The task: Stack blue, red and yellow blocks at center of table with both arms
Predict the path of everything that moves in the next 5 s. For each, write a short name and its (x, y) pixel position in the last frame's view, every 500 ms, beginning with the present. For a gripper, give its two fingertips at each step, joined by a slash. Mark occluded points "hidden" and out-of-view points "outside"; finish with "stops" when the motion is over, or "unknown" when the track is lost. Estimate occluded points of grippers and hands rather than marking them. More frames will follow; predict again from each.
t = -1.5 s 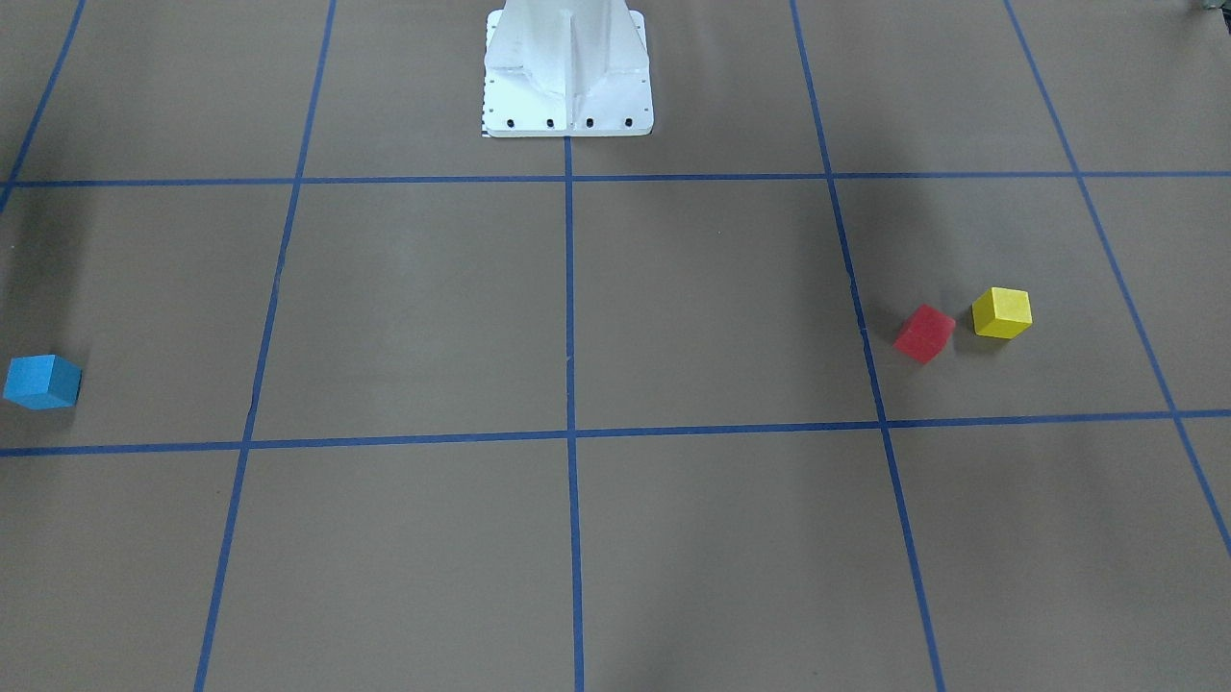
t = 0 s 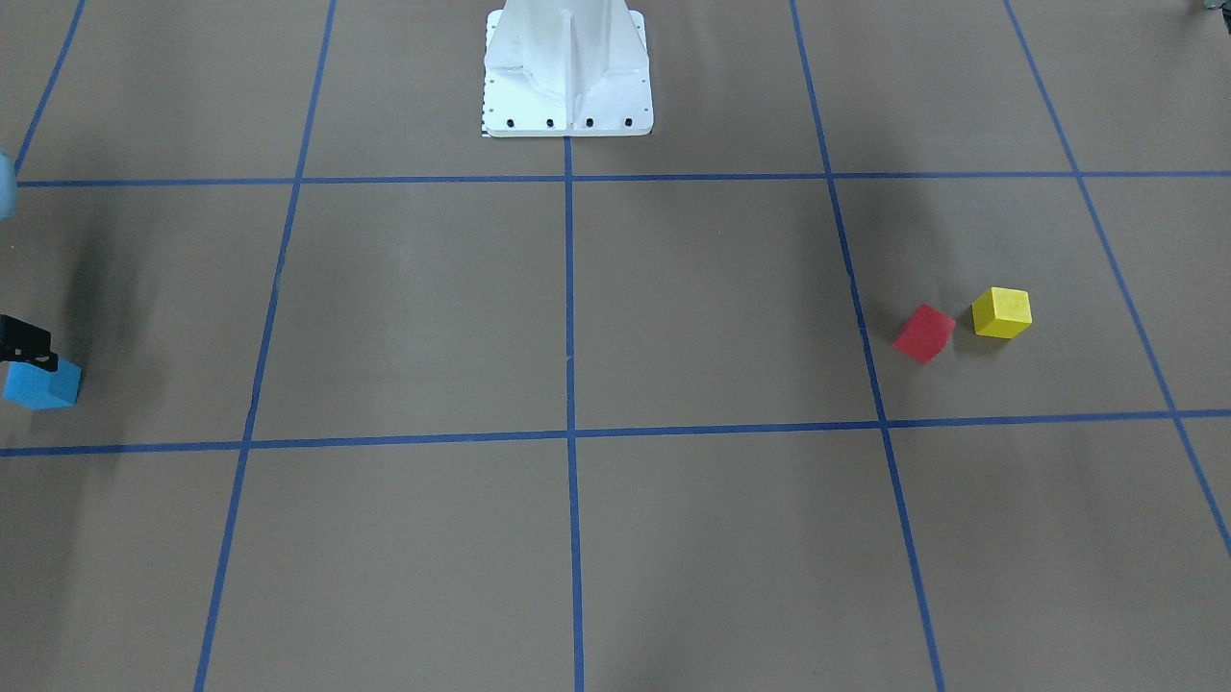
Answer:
blue block: (42, 381) (43, 383) (44, 385) (92, 390) (248, 403) (397, 388) (542, 359) (569, 354) stops
robot's left gripper: outside outside outside outside outside outside outside outside outside outside outside/(1216, 295)
robot's right gripper: (50, 367)/outside (64, 372)/outside (66, 377)/(6, 389) (79, 391)/(34, 403) (221, 408)/(174, 422) (503, 367)/(459, 374) (586, 345)/(545, 348) (590, 344)/(551, 347) (591, 346)/(551, 349) (608, 340)/(540, 346) (583, 356)/(506, 362)

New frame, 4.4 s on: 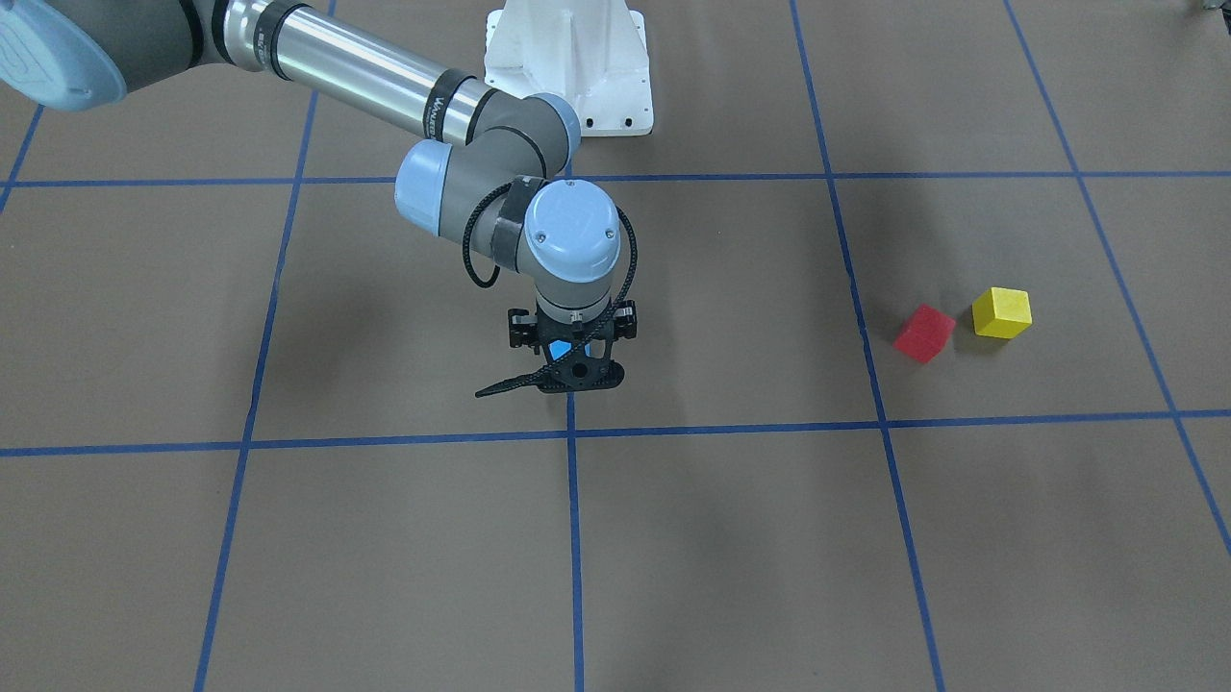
red block: (923, 333) (923, 333) (923, 333) (923, 333) (923, 333) (924, 333) (925, 334) (922, 332) (917, 328) (860, 330) (756, 326)
robot's left gripper: outside outside (1105, 294)/(1037, 312) (997, 295)/(948, 330) (979, 310)/(936, 348) (965, 314)/(922, 351) (952, 315)/(908, 351) (947, 320)/(904, 354) (935, 328)/(909, 349) (901, 322)/(871, 342) (776, 326)/(736, 336)
robot's right gripper: (607, 340)/(539, 347) (593, 352)/(518, 359) (472, 392)/(389, 396) (350, 415)/(261, 426) (293, 420)/(204, 436) (285, 421)/(195, 437) (281, 421)/(191, 436) stops

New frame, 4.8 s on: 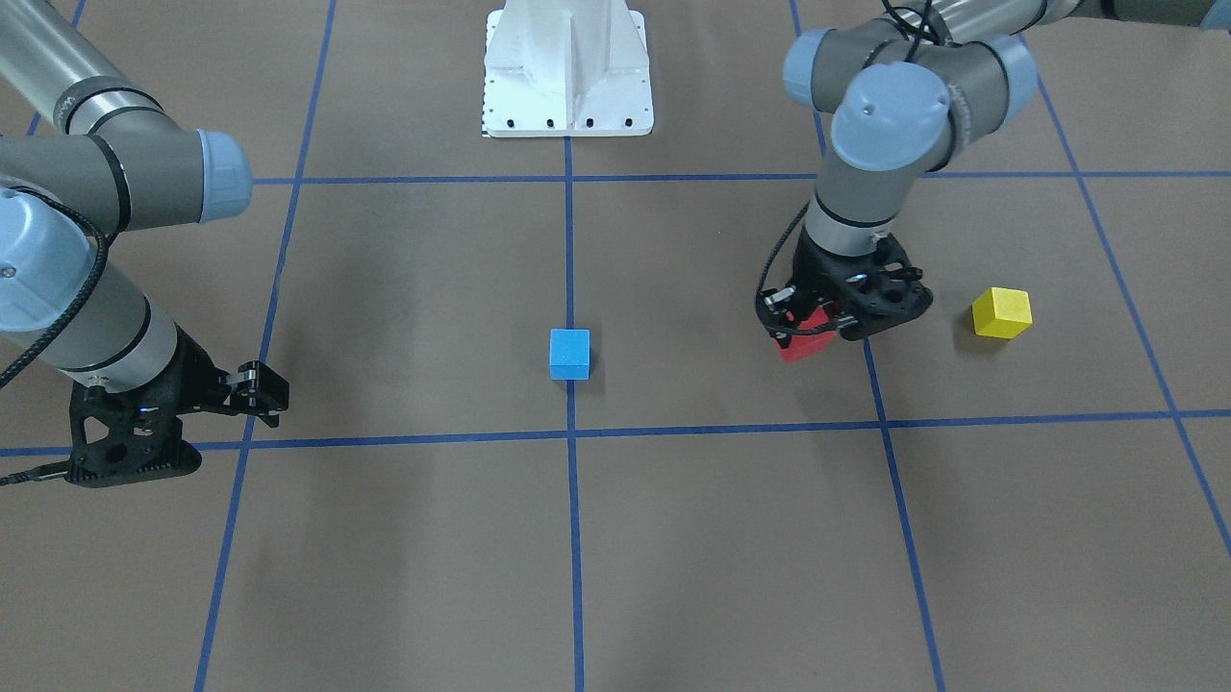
red block: (802, 333) (677, 322) (591, 325) (583, 330) (574, 335) stops
robot's left gripper: (825, 330)/(788, 344) (692, 316)/(649, 317) (610, 330)/(567, 327) (592, 337)/(550, 335) (592, 344)/(551, 343) (589, 345)/(548, 343) (595, 342)/(527, 340) (607, 338)/(531, 336) (781, 329)/(701, 326) (1001, 311)/(921, 304) (1081, 302)/(1005, 293)
robot's right gripper: (275, 420)/(185, 434) (271, 420)/(181, 433) (269, 418)/(179, 431) (264, 417)/(175, 429) (258, 414)/(169, 426) (255, 414)/(165, 426) (251, 415)/(161, 427) (143, 419)/(47, 435) outside outside outside

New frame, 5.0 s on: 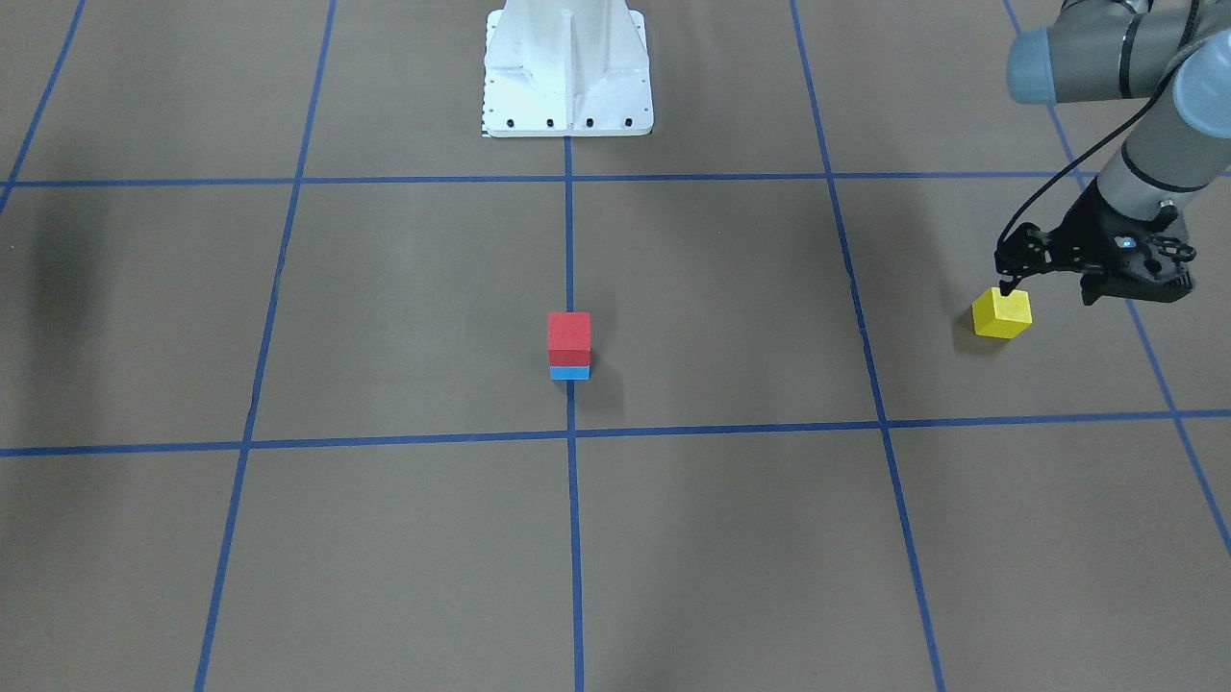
yellow block: (1002, 311) (1002, 311) (1002, 311) (1002, 311) (1002, 311) (1002, 311) (1002, 311) (922, 295) (823, 276) (721, 271) (616, 290)
robot's left gripper: (1080, 301)/(1004, 292) (1081, 332)/(1011, 327) (1062, 335)/(995, 329) (1044, 330)/(979, 324) (1037, 325)/(973, 319) (1034, 320)/(971, 314) (1025, 319)/(974, 315) (995, 307)/(958, 302) (894, 296)/(851, 295) (703, 264)/(657, 268) (588, 286)/(542, 289)

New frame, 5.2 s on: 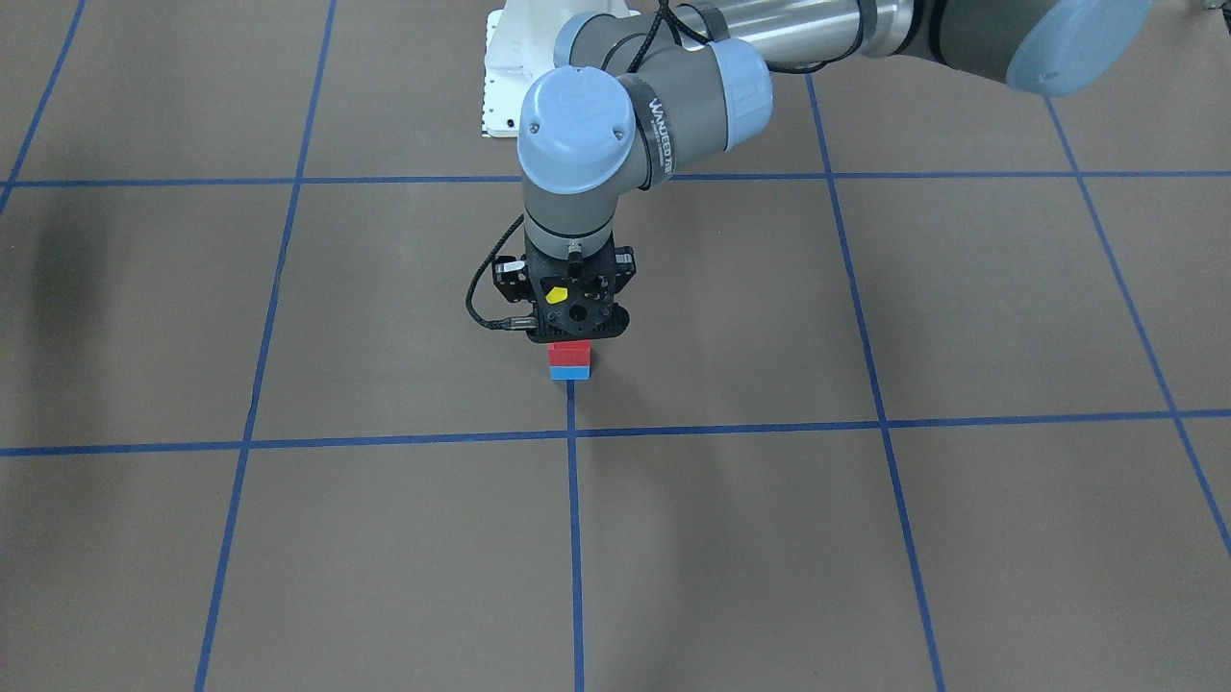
robot's left gripper: (583, 303)/(538, 306) (587, 315)/(543, 318) (592, 325)/(547, 325) (594, 327)/(549, 327) (590, 323)/(546, 323) (590, 321)/(546, 321) (590, 321)/(546, 321) (590, 322)/(546, 322) (591, 322)/(547, 322) (603, 319)/(533, 319) (607, 318)/(530, 318)

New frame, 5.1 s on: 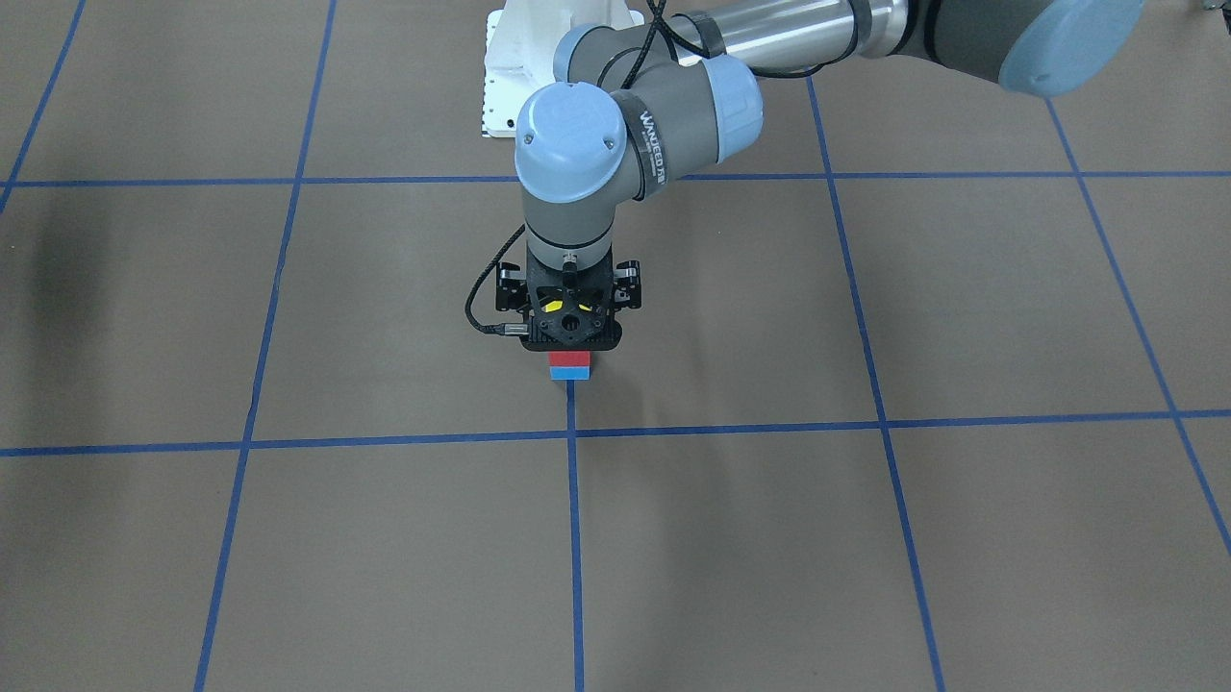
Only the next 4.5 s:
robot's left gripper: (609, 316)/(531, 316) (702, 264)/(620, 262) (967, 273)/(883, 264) outside/(1166, 292) outside outside outside stops

